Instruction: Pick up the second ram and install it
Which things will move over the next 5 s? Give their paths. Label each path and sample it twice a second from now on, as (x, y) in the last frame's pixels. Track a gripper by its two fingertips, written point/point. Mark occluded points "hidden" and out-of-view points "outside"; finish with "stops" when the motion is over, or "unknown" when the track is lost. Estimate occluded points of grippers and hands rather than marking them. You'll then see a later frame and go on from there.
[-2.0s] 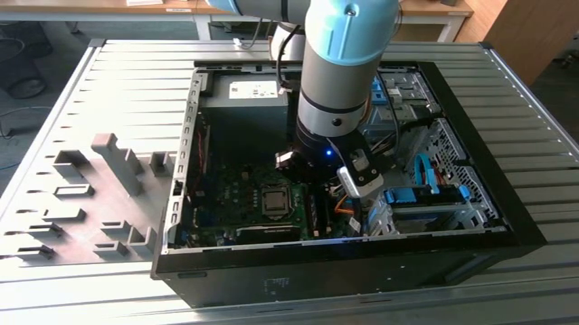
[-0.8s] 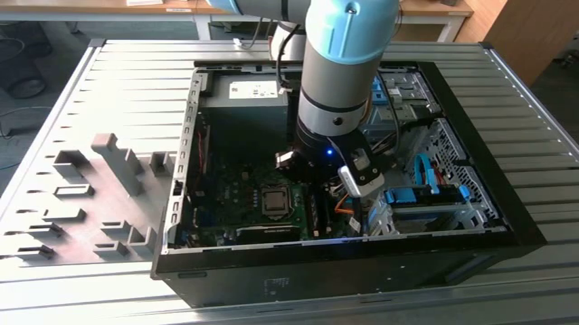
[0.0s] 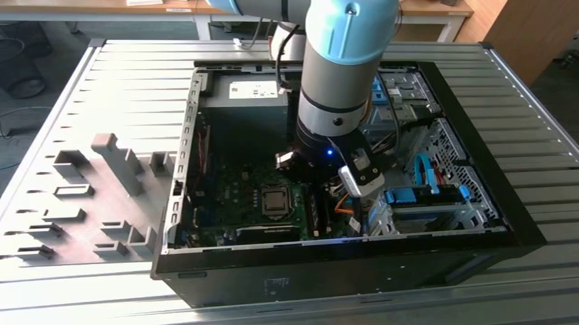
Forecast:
gripper: (317, 191)/(315, 191) (317, 192)/(315, 192) (317, 193)/(315, 193) (317, 194)/(315, 194) (319, 194)/(313, 194) (320, 191)/(313, 191) (320, 183)/(314, 183) (318, 175)/(317, 175) stops

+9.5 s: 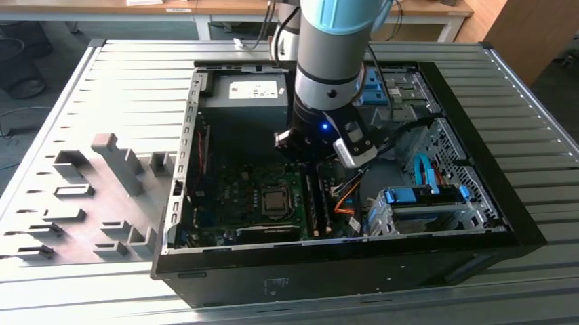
gripper: (313, 171)/(313, 171) (314, 180)/(314, 180) (316, 188)/(315, 188) (317, 196)/(317, 196) (318, 200)/(317, 200) (317, 201)/(317, 201) (318, 198)/(318, 198) (317, 192)/(317, 192) (316, 188)/(316, 188) (317, 185)/(316, 185) (318, 178)/(317, 178)

